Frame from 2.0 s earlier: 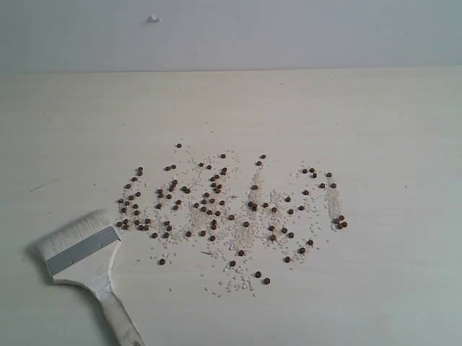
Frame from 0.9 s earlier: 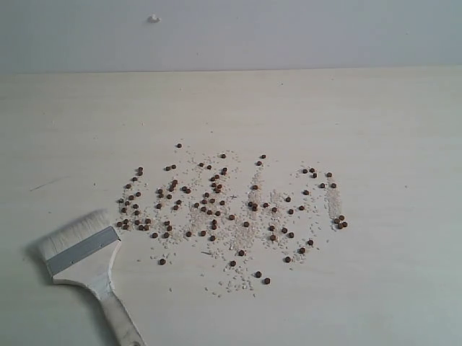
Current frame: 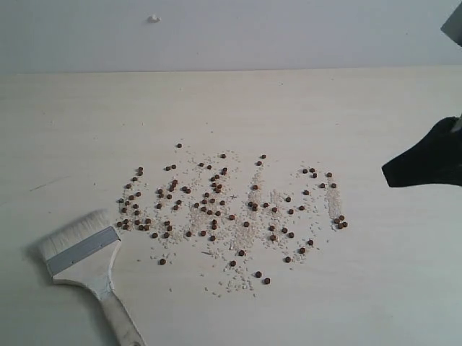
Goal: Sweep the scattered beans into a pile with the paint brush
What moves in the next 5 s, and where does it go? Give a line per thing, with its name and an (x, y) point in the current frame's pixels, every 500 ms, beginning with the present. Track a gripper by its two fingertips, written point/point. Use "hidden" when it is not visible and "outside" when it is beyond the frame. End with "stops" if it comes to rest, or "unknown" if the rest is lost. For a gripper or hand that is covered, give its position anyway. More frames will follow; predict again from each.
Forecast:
robot's right gripper: (389, 173)/(389, 173) (396, 88)/(396, 88) (244, 144)/(244, 144) (326, 196)/(326, 196) (166, 173)/(168, 172) (79, 257)/(115, 232) (87, 290)/(128, 255) (75, 294)/(117, 262) (81, 305)/(122, 275) (89, 297)/(130, 269) (84, 292)/(126, 265)

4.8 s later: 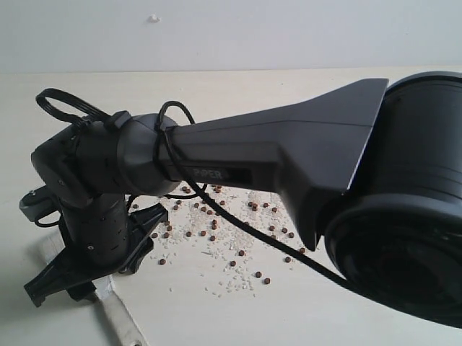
robot's right gripper: (90, 296)/(131, 268) (92, 299)/(131, 268) (88, 305)/(128, 276) (88, 288)/(125, 258) (83, 308)/(120, 274) (86, 310)/(123, 279) (86, 310)/(124, 279) (91, 305)/(127, 274) (91, 304)/(128, 273) (88, 301)/(124, 272) (90, 300)/(123, 274)

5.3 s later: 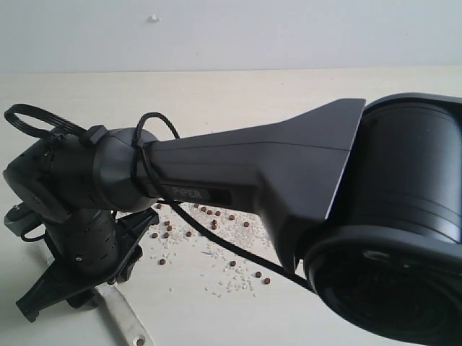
white paint brush: (89, 268) (91, 263) (95, 246) (141, 214) (240, 184) (321, 176) (361, 167) (361, 166) (358, 168) (340, 181) (302, 184)
robot's left gripper: outside outside outside outside outside outside outside outside outside (109, 161)/(109, 161) (170, 127)/(170, 127)
robot's right gripper: (91, 302)/(124, 276) (100, 297)/(123, 278) (100, 273)/(123, 253) (124, 241)/(146, 219) (272, 198)/(293, 177) (337, 225)/(355, 202) (374, 195)/(393, 176) (372, 196)/(391, 177) (371, 195)/(390, 177) (344, 211)/(362, 195) (291, 188)/(309, 178)

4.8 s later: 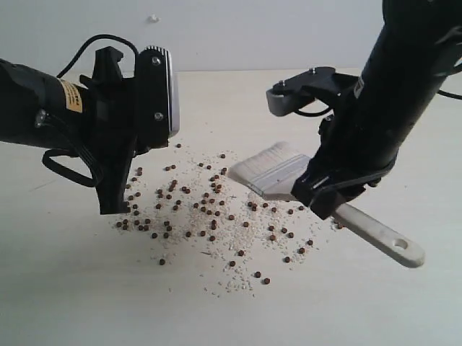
white paint brush: (310, 193) (289, 169) (253, 152) (246, 148) (242, 147) (246, 152) (250, 158) (252, 161) (238, 133) (205, 101) (184, 94)
robot's left gripper: (167, 140)/(167, 140) (181, 88)/(174, 127) (198, 89)/(181, 137) (208, 86)/(191, 136) (222, 102)/(209, 140) (234, 124)/(228, 134) (237, 126)/(231, 136) (237, 126)/(232, 136) (229, 118)/(226, 130) (163, 105)/(167, 116) (152, 117)/(157, 125)
robot's right gripper: (318, 213)/(336, 199) (293, 183)/(310, 177) (253, 161)/(268, 159) (247, 162)/(261, 160) (247, 163)/(261, 162) (256, 172)/(270, 170) (246, 167)/(271, 166) (256, 153)/(286, 147) (309, 71)/(343, 50) outside outside

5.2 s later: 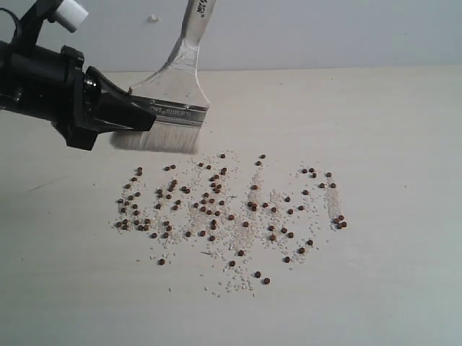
white paint brush: (175, 92) (171, 96) (166, 101) (170, 107) (179, 115) (187, 121) (187, 121) (187, 119) (186, 110) stops
robot's left gripper: (153, 114)/(156, 120) (152, 129)/(155, 136) (142, 125)/(145, 132) (145, 129)/(147, 136) (162, 147)/(162, 154) (172, 156)/(173, 163) (173, 155)/(173, 162) (173, 153)/(173, 160) (174, 146)/(175, 153) stops
robot's right gripper: outside (431, 78)/(432, 78) (407, 146)/(407, 146) (321, 103)/(321, 103) (313, 88)/(320, 83) (247, 88)/(259, 69) (202, 64)/(213, 46) (193, 34)/(205, 17) (190, 12)/(202, 0) (183, 19)/(196, 15) (153, 37)/(166, 23)

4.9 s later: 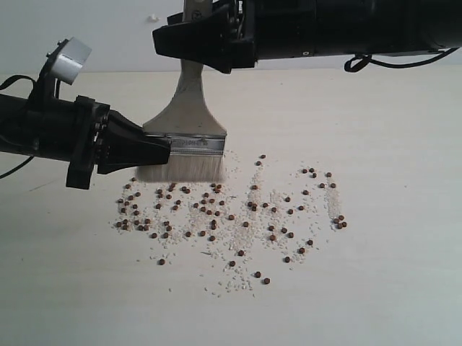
white paint brush: (186, 112) (186, 112) (186, 113) (188, 113) (221, 97) (380, 72) (448, 150) (431, 155) (427, 177) (399, 147) (254, 143)
robot's left gripper: (174, 147)/(175, 154) (174, 147)/(175, 154) (174, 149)/(174, 155) (174, 149)/(174, 156) (151, 116)/(160, 144) (162, 137)/(166, 151) (150, 136)/(150, 136) (6, 69)/(6, 69) outside stops
robot's right gripper: (154, 42)/(168, 28) (145, 10)/(158, 1) (147, 27)/(158, 19) (148, 19)/(151, 17) outside outside outside outside outside (459, 35)/outside (277, 48)/(284, 50)

